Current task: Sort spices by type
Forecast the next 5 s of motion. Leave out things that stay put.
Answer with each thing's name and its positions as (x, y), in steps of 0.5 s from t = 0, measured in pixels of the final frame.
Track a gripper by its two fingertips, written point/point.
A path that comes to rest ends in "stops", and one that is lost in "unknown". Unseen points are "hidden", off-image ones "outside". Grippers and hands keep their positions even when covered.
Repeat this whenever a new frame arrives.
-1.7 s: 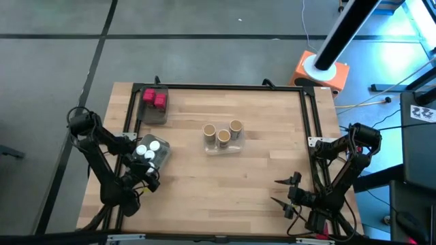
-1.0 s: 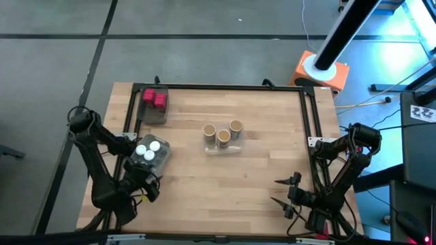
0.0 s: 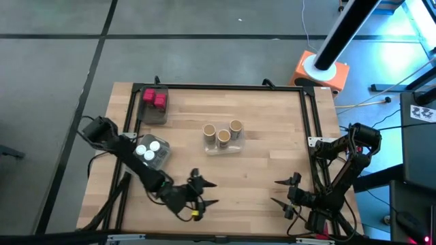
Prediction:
robot's left gripper: (216, 186)/(218, 200) (236, 192)/(235, 206) (235, 195)/(234, 209) (236, 198)/(235, 213) (236, 199)/(235, 214) (236, 199)/(235, 213) (235, 198)/(234, 212) stops
robot's right gripper: (271, 198)/(275, 182) (271, 199)/(274, 184) (271, 201)/(274, 186) (277, 227)/(276, 208) outside/(287, 228) outside/(288, 239) (301, 234)/(300, 216) (316, 234)/(317, 217) (315, 232)/(316, 214) (309, 223)/(311, 206) (313, 219)/(316, 203)

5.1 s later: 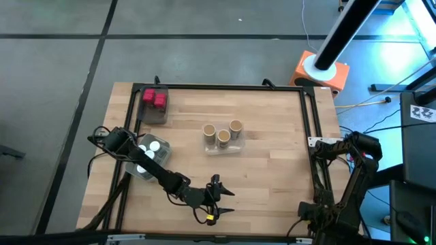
clear spice jar with red cap: hidden hidden hidden hidden (302, 203) (302, 202) (303, 201) (304, 199) (303, 198) (302, 197) (283, 198)
robot's right gripper: (313, 219)/(317, 203) (315, 218)/(319, 202) (313, 208)/(320, 193) (309, 206)/(316, 192) (302, 203)/(308, 188) (298, 212)/(300, 196) (301, 214)/(304, 195) (305, 208)/(309, 191) (305, 205)/(308, 188) (301, 204)/(304, 187) (286, 205)/(289, 190)

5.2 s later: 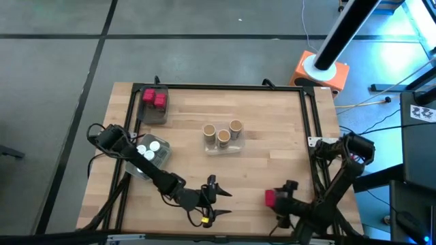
clear spice jar with red cap: (274, 198) (249, 193) (242, 193) (237, 194) (236, 195) (236, 195) (237, 195) (240, 194) (243, 193) stops
robot's left gripper: (232, 196)/(232, 210) (231, 195)/(231, 209) (231, 195)/(231, 209) (231, 195)/(231, 209) (228, 192)/(229, 205) (218, 183)/(222, 194) (224, 183)/(227, 195) (229, 184)/(232, 195) (230, 183)/(232, 195) (233, 180)/(236, 191) (241, 179)/(244, 190)
robot's right gripper: (271, 205)/(275, 189) (244, 200)/(249, 184) (234, 197)/(238, 181) (235, 202)/(238, 184) (242, 205)/(244, 187) (246, 199)/(249, 181) (242, 196)/(246, 178) (246, 193)/(250, 176) (250, 193)/(256, 176) stops

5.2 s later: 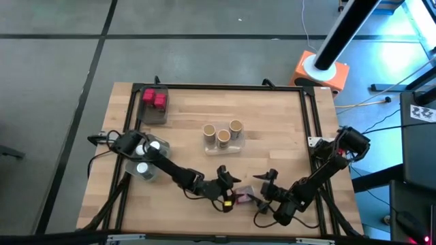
clear spice jar with red cap: (244, 195) (246, 199) (246, 203) (247, 205) (244, 202) (239, 198) (234, 195) (234, 191) (218, 162) (198, 127) hidden
robot's left gripper: (242, 182)/(244, 194) (234, 191)/(236, 203) (234, 191)/(236, 203) (233, 191)/(235, 203) (230, 191)/(232, 204) (226, 190)/(228, 204) (234, 187)/(235, 202) (234, 184)/(234, 194) (218, 156)/(220, 166) (189, 114)/(195, 122) (155, 97)/(163, 101)
robot's right gripper: (248, 193)/(254, 177) (257, 211)/(257, 191) (247, 205)/(249, 187) (247, 209)/(249, 191) (247, 206)/(248, 197) (236, 199)/(237, 189) (230, 197)/(231, 187) (230, 197)/(230, 184) (236, 171)/(240, 157) (241, 154)/(244, 141) (242, 151)/(245, 138)

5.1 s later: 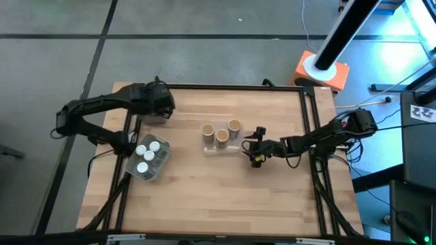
robot's left gripper: (150, 100)/(159, 103) (145, 108)/(153, 110) (143, 108)/(151, 110) (141, 110)/(152, 113) (145, 102)/(157, 106) (168, 99)/(177, 107) (186, 110)/(193, 119) (194, 129)/(195, 131) (183, 128)/(183, 129) (178, 129)/(178, 129) (175, 128)/(175, 128)
robot's right gripper: (242, 150)/(244, 137) (245, 147)/(247, 135) (245, 149)/(247, 136) (245, 149)/(247, 136) (244, 149)/(247, 137) (245, 151)/(247, 139) (255, 145)/(257, 131) (264, 136)/(265, 128) (271, 126)/(271, 125) (274, 127)/(274, 126) (274, 127)/(275, 127)

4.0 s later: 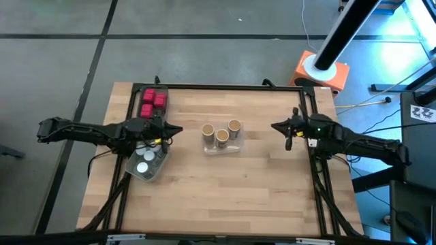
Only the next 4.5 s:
robot's left gripper: (183, 128)/(183, 129) (178, 129)/(178, 129) (175, 128)/(175, 128) (171, 125)/(171, 125) stops

